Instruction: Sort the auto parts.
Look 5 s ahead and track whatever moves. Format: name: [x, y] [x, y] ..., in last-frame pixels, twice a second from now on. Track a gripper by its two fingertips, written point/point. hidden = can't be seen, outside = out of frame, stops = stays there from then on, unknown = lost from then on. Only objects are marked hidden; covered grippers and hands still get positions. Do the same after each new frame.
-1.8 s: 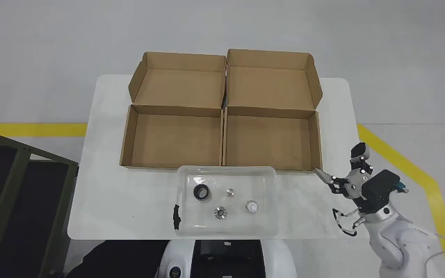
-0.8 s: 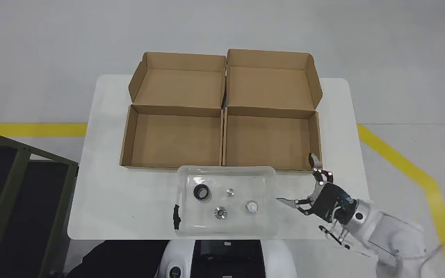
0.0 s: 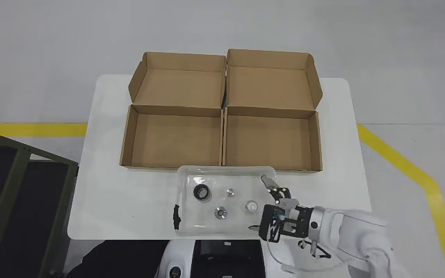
clear bottle with white cap: [251, 206] [251, 206] [251, 206] [249, 205] [246, 198] [249, 181] [256, 167] [254, 157] [241, 153] [244, 140] [244, 137]
robot's right gripper: [250, 230]/[261, 178] [247, 228]/[255, 179] [247, 216]/[250, 192] [246, 213]/[247, 199] [244, 204]/[247, 189] [241, 190]/[246, 171] [254, 178]/[260, 157] [250, 161]/[260, 144] [236, 158]/[244, 144] [239, 141]/[247, 130] [234, 138]/[241, 128]

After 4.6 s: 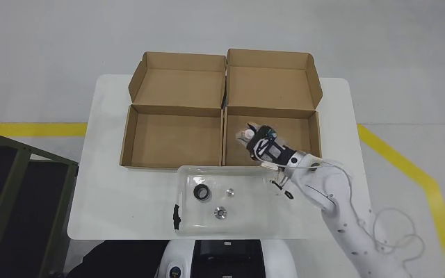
robot's right gripper: [239, 138]/[247, 128] [233, 139]/[240, 129] [234, 140]/[241, 130] [229, 151]/[254, 117] [229, 187]/[249, 141] [228, 221]/[238, 171] [228, 221]/[234, 177] [227, 209]/[232, 179] [226, 201]/[230, 180] [227, 196]/[228, 186] [224, 192]/[225, 188]

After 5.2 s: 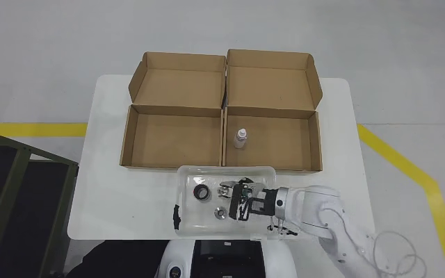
small yellowish vial with silver cap: [223, 191] [222, 191] [254, 160] [268, 146] [248, 144] [241, 147] [265, 138] hidden hidden hidden hidden
robot's right gripper: [220, 192]/[221, 188] [220, 194]/[220, 188] [258, 162]/[259, 155] [276, 146]/[278, 139] [252, 146]/[254, 140] [243, 148]/[245, 143] [261, 137]/[263, 134] [265, 136]/[267, 133] [260, 135]/[262, 132] [256, 137]/[258, 134] [251, 146]/[264, 129]

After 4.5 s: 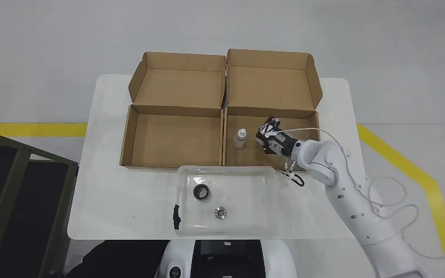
robot's right gripper: [256, 137]/[258, 134] [251, 146]/[264, 129] [249, 156]/[272, 120] [241, 194]/[259, 147] [230, 218]/[241, 168] [225, 225]/[232, 176] [225, 224]/[229, 178] [224, 228]/[226, 183] [219, 223]/[218, 194] [216, 217]/[216, 202] [208, 219]/[208, 202]

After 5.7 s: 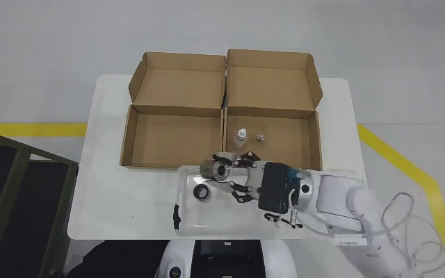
silver metal bushing: [215, 170] [234, 151] [236, 152] [228, 152] [209, 152] [190, 152] hidden hidden hidden hidden hidden
robot's right gripper: [207, 180]/[213, 158] [236, 160]/[243, 134] [239, 162]/[247, 137] [222, 159]/[228, 137] [199, 162]/[205, 142] [182, 160]/[187, 144] [171, 157]/[176, 143] [169, 150]/[174, 138] [168, 149]/[173, 137] [170, 149]/[175, 137] [167, 157]/[179, 131]

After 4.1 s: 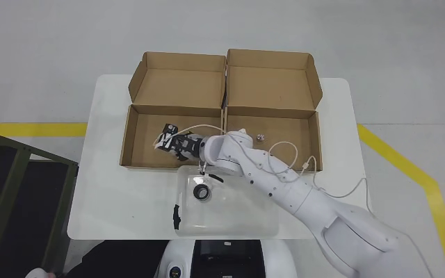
robot's right gripper: [169, 149]/[174, 138] [170, 149]/[175, 138] [164, 160]/[178, 128] [156, 172]/[170, 129] [174, 203]/[185, 151] [196, 223]/[201, 171] [200, 221]/[205, 173] [200, 218]/[205, 172] [197, 207]/[199, 181] [196, 205]/[198, 184] [194, 208]/[197, 185]

